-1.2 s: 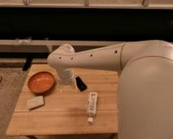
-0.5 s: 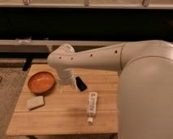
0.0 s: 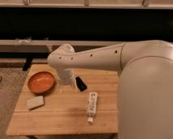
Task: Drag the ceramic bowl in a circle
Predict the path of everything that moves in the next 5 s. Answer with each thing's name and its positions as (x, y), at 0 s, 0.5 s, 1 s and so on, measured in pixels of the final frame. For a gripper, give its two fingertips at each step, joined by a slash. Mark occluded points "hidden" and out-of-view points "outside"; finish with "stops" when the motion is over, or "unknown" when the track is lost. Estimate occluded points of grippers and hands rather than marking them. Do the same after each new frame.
orange ceramic bowl: (42, 83) (42, 83) (42, 83) (42, 83) (42, 83) (42, 83) (42, 83) (42, 83) (41, 83) (43, 86) (50, 94)
gray rectangular sponge: (35, 103) (35, 103) (35, 103) (35, 103) (35, 103) (35, 103) (35, 103) (35, 103) (35, 103) (35, 105) (35, 109)
robot's right gripper: (60, 92)/(76, 90) (60, 92)/(76, 90) (60, 92)/(77, 90) (59, 88)/(75, 86) (50, 81)/(65, 78) (41, 81)/(56, 79) (42, 84)/(56, 82) (43, 86)/(57, 84) (46, 88)/(56, 86) (54, 87)/(55, 86) (62, 92)/(63, 92)

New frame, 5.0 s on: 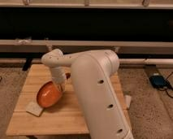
orange ceramic bowl: (50, 94) (64, 92) (58, 89) (52, 86) (47, 91) (53, 98) (66, 95) (65, 90) (56, 86) (45, 92) (45, 95)
gray rectangular sponge: (35, 109) (35, 109) (35, 109) (35, 109) (34, 112) (34, 114) stops
robot's right gripper: (62, 92)/(63, 92) (76, 91)/(77, 91) (81, 83)/(82, 83) (68, 82)/(69, 82) (55, 89)/(57, 89) (63, 93)/(64, 92) (78, 93)/(80, 93) (83, 85)/(84, 85) (68, 83)/(69, 83) (56, 89)/(57, 88) (54, 93)/(63, 90)

